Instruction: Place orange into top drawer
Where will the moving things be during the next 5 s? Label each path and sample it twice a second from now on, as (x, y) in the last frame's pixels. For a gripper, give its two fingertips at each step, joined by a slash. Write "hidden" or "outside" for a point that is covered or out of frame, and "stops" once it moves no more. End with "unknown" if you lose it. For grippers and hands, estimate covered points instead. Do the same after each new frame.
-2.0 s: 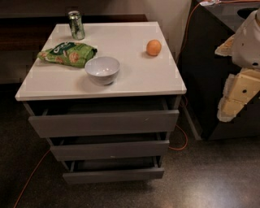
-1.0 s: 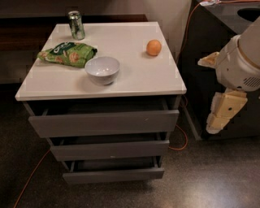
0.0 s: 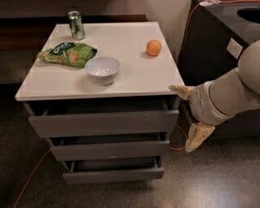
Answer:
gray drawer: (104, 112) (104, 112) (104, 112) (104, 112) (104, 112) (104, 112) (104, 112) (104, 112) (104, 113) (104, 118) (103, 124)
robot gripper: (169, 87)/(188, 150) (166, 91)/(185, 153) (155, 102)/(176, 160) (148, 107)/(167, 161) (141, 113)/(158, 161) (141, 110)/(157, 156) (141, 107)/(155, 151) (140, 106)/(151, 144) (139, 110)/(143, 131) (140, 117)/(143, 134) (139, 126)/(141, 139)

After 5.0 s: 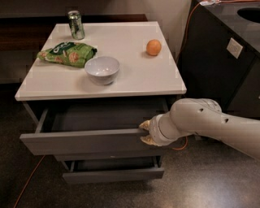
gray drawer: (103, 124) (102, 130) (102, 130) (102, 130) (102, 130) (102, 130) (102, 130) (102, 130) (102, 130) (102, 134) (102, 137)
robot gripper: (139, 126)/(141, 139) (139, 135)/(140, 148) (139, 135)/(140, 148) (139, 135)/(140, 148) (139, 135)/(140, 148) (138, 136)/(140, 153) (136, 131)/(143, 167) (137, 128)/(145, 181) (136, 134)/(139, 179) (136, 139)/(138, 163) (137, 145)/(138, 159)

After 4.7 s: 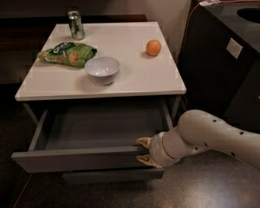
gray drawer: (102, 135) (102, 138) (102, 140) stops
robot gripper: (136, 141)/(137, 158) (137, 147)/(138, 160) (137, 152)/(139, 163) (139, 157)/(140, 164) (142, 152)/(143, 156) (145, 131)/(147, 134) (149, 101)/(151, 125) (152, 70)/(155, 119) (153, 59)/(154, 110) (152, 53)/(151, 101) (156, 53)/(147, 96)

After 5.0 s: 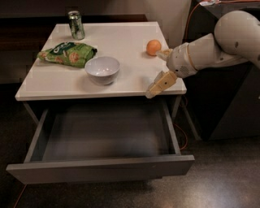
robot gripper: (156, 53)/(147, 96) (163, 46)/(147, 84) (166, 39)/(144, 70) (166, 40)/(146, 66) (164, 40)/(146, 61) (160, 39)/(145, 57) (156, 37)/(143, 54) (150, 41)/(144, 51) (150, 41)/(146, 48) (149, 41)/(145, 48) (144, 45)/(140, 54)

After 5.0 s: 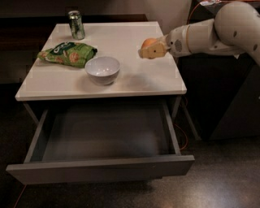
orange: (151, 48) (139, 61) (127, 74) (126, 76) (125, 84) (122, 97) (117, 109) (114, 119) (114, 124) (113, 127) (113, 129)
robot gripper: (144, 45)/(140, 54) (133, 58)/(129, 68) (121, 72)/(118, 83) (121, 73)/(118, 84) (119, 81)/(116, 94) (116, 94)/(114, 109) (113, 103)/(109, 121) (112, 111)/(105, 130) (111, 116)/(104, 134) (111, 119)/(103, 136) (111, 121)/(104, 138)

